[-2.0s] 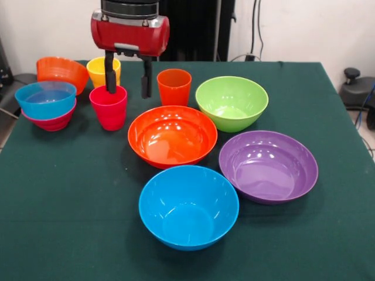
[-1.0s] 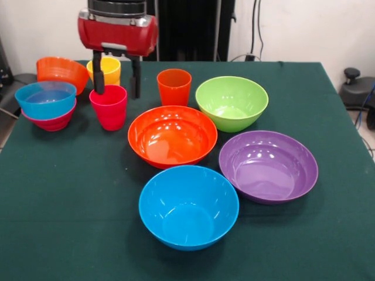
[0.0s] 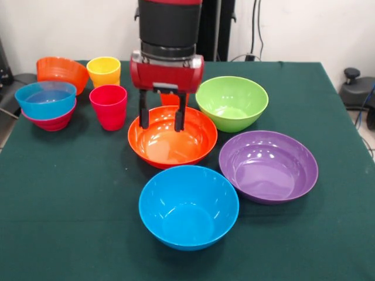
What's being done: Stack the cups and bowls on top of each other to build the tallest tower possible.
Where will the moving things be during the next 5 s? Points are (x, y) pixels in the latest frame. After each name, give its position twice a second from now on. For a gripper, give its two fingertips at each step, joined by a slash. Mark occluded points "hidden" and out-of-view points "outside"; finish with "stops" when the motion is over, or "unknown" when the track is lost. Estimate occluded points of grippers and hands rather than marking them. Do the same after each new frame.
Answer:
shallow orange bowl: (172, 137) (172, 137) (172, 137) (172, 137) (171, 136) (169, 136) (169, 136) (166, 141) stops
gripper: (178, 133)/(153, 130) (177, 145)/(153, 144) (160, 153)/(137, 151) (151, 154)/(129, 152) (154, 164)/(132, 162) (154, 175)/(132, 173) (156, 170)/(134, 169) (165, 153)/(142, 153) (188, 145)/(164, 147) (203, 147)/(179, 149) (218, 157)/(195, 159)

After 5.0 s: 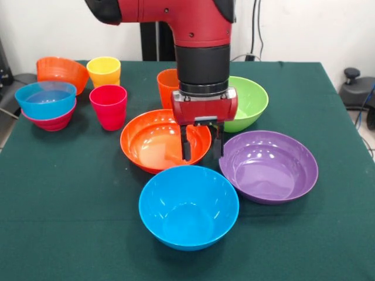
gripper: (218, 156)/(195, 158) (196, 166)/(172, 167) (163, 171)/(138, 170) (147, 177)/(122, 175) (137, 191)/(114, 188) (139, 190)/(117, 187) (135, 152)/(113, 150) (141, 130)/(119, 130) (180, 119)/(159, 125) (196, 120)/(175, 127) (185, 115)/(164, 121)

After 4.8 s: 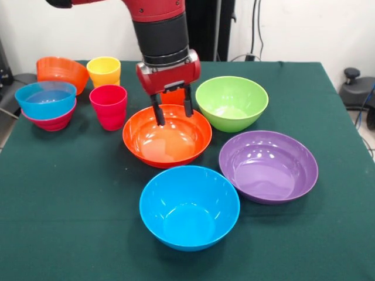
gripper: (189, 116)/(169, 123) (174, 111)/(154, 118) (174, 114)/(154, 120) (172, 119)/(154, 125) (159, 119)/(141, 125) (156, 119)/(138, 125) (161, 120)/(143, 126) (195, 117)/(178, 124) (244, 102)/(228, 110) (262, 99)/(247, 107) (257, 96)/(243, 103)

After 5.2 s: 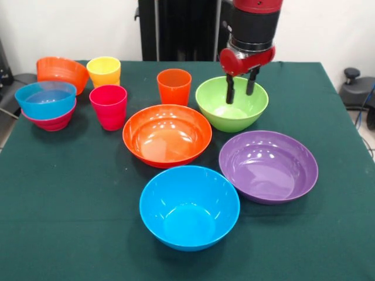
green bowl: (231, 103) (231, 103) (231, 103) (231, 103) (233, 103) (234, 102) (237, 102) (237, 102) (237, 102) (238, 103) (242, 104)
gripper: (252, 95)/(238, 101) (233, 94)/(217, 98) (223, 96)/(205, 96) (206, 98)/(187, 98) (193, 100)/(175, 100) (193, 101)/(176, 101) (196, 101)/(179, 100) (194, 100)/(176, 100) (196, 98)/(178, 98) (199, 96)/(181, 96) (202, 97)/(184, 97)

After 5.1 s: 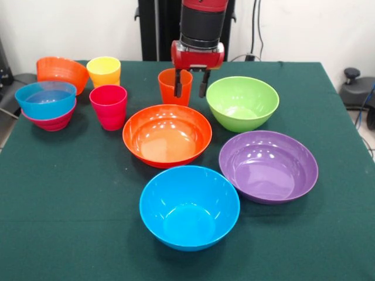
green bowl: (243, 104) (243, 104) (245, 104) (245, 105) (245, 105) (245, 105) (242, 103) (233, 99) (232, 98) (236, 98) (240, 98)
gripper: (202, 97)/(184, 97) (203, 97)/(185, 97) (209, 96)/(190, 97) (214, 94)/(194, 94) (217, 94)/(197, 95) (227, 95)/(208, 96) (231, 99)/(213, 100) (222, 106)/(204, 106) (217, 106)/(200, 107) stops

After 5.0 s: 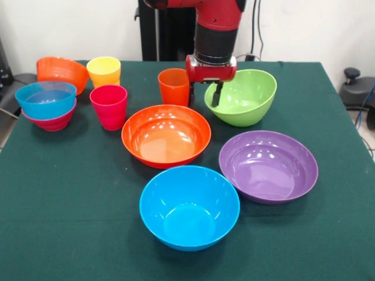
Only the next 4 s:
green bowl: (241, 98) (241, 98) (243, 97) (240, 95) (248, 95) (250, 98) (250, 101) (248, 100) (243, 94)
gripper: (215, 106)/(198, 106) (216, 106)/(198, 107) (219, 109)/(202, 109) (225, 111)/(207, 112) (228, 113)/(216, 114) (229, 115)/(223, 115) (229, 115)/(224, 116) (214, 105)/(214, 105) (208, 91)/(208, 91)

